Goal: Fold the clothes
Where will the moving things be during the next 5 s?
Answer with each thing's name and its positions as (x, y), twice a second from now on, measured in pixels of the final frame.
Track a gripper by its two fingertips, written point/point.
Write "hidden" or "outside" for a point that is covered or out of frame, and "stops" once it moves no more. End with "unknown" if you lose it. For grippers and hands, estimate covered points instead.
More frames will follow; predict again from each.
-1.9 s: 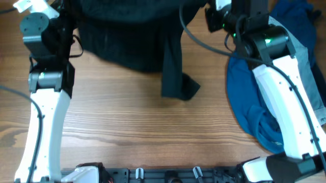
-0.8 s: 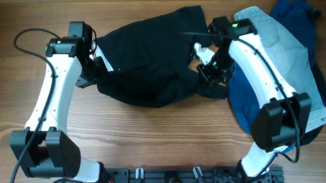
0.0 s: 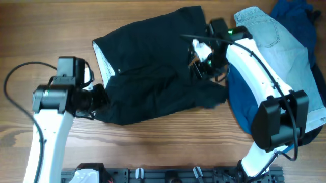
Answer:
black shorts: (156, 67) (157, 74) (154, 69) (151, 64) (149, 62) (150, 63) (150, 63) (152, 63) stops
robot's left gripper: (100, 104)/(108, 100) (96, 49)/(107, 44) (100, 48)/(110, 43) (105, 41)/(105, 41) (90, 21)/(110, 12) (107, 55)/(129, 51) (110, 64)/(133, 60) stops
robot's right gripper: (191, 80)/(201, 77) (184, 56)/(199, 53) (185, 59)/(200, 56) (185, 59)/(200, 56) (185, 55)/(203, 51) (196, 37)/(207, 40) (190, 28)/(198, 46) (199, 44)/(201, 46) (210, 42)/(223, 46) (189, 29)/(198, 32) (218, 35)/(225, 36)

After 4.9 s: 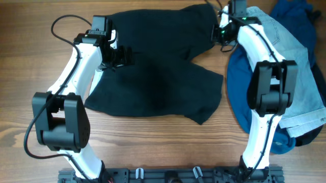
robot's left gripper: (110, 65)/(133, 60) (104, 67)/(128, 63) (85, 87)/(111, 78) (92, 94)/(113, 84) (92, 102)/(112, 93) (103, 98)/(103, 98) (100, 96)/(100, 96) (89, 97)/(89, 97) (85, 47)/(85, 47) (87, 32)/(87, 32) (80, 43)/(100, 31)
robot's right gripper: (212, 39)/(214, 39) (216, 43)/(238, 48) (192, 91)/(217, 92) (190, 119)/(206, 120) (192, 115)/(205, 116) (199, 114)/(199, 114) (216, 113)/(217, 113) (220, 102)/(220, 102) (206, 41)/(207, 41) (198, 34)/(199, 34) (183, 29)/(205, 25)

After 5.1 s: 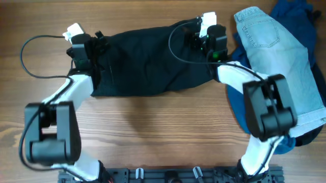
black shorts: (154, 60) (154, 60) (154, 60) (154, 60) (154, 60) (154, 60) (155, 60) (162, 57) (169, 54) (178, 52) (182, 53)
robot's left gripper: (79, 45)/(100, 34) (92, 65)/(114, 58) (90, 63)/(113, 54) (94, 61)/(112, 54) (82, 66)/(96, 57) (78, 69)/(92, 58) (89, 73)/(102, 64) (101, 66)/(102, 65) (132, 34)/(132, 34) (181, 36)/(181, 36) (184, 37)/(203, 42)
robot's right gripper: (185, 29)/(207, 25) (198, 50)/(219, 48) (211, 40)/(232, 36) (207, 46)/(225, 42) (200, 49)/(200, 49) (199, 56)/(199, 56) stops

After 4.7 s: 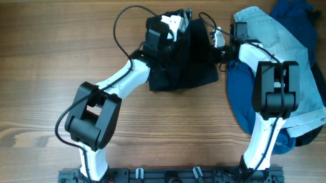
black shorts: (182, 52) (182, 53) (181, 55) (181, 55) (181, 55) (181, 55) (181, 54) (179, 48) (133, 40) (77, 39) (79, 39)
robot's left gripper: (189, 39)/(189, 39) (173, 35)/(193, 39) (136, 41)/(156, 38) (130, 37)/(151, 34) (129, 36)/(150, 34) (164, 50)/(185, 61) (178, 65)/(192, 84) (178, 74)/(180, 77) (121, 47)/(121, 47) (84, 58)/(84, 58) (93, 33)/(115, 28)
robot's right gripper: (199, 58)/(199, 58) (202, 57)/(202, 57) (206, 47)/(216, 48) (205, 53)/(205, 53) (210, 52)/(211, 52) (228, 40)/(246, 44) (235, 39)/(253, 45) (235, 39)/(253, 45) (235, 39)/(253, 44) (234, 38)/(252, 43) (232, 40)/(250, 45)

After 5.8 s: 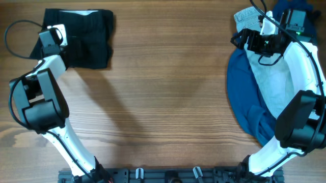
robot's left gripper: (56, 49)/(78, 46) (57, 40)/(81, 37) (88, 26)/(115, 30) (104, 41)/(131, 45) (104, 42)/(131, 45) (104, 41)/(131, 45) (104, 41)/(131, 45) (104, 41)/(131, 45) (98, 47)/(127, 51) (96, 88)/(123, 94) (94, 97)/(120, 99)
robot's right gripper: (232, 40)/(250, 46) (233, 34)/(252, 38) (251, 26)/(277, 27) (250, 39)/(277, 42) (243, 44)/(272, 41) (230, 86)/(258, 82) (226, 95)/(251, 92) stops

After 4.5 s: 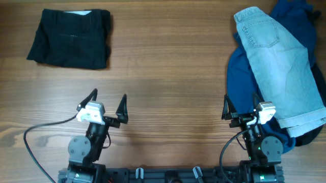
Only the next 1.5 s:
robot's left gripper: (96, 88)/(123, 94) (94, 97)/(120, 99) stops

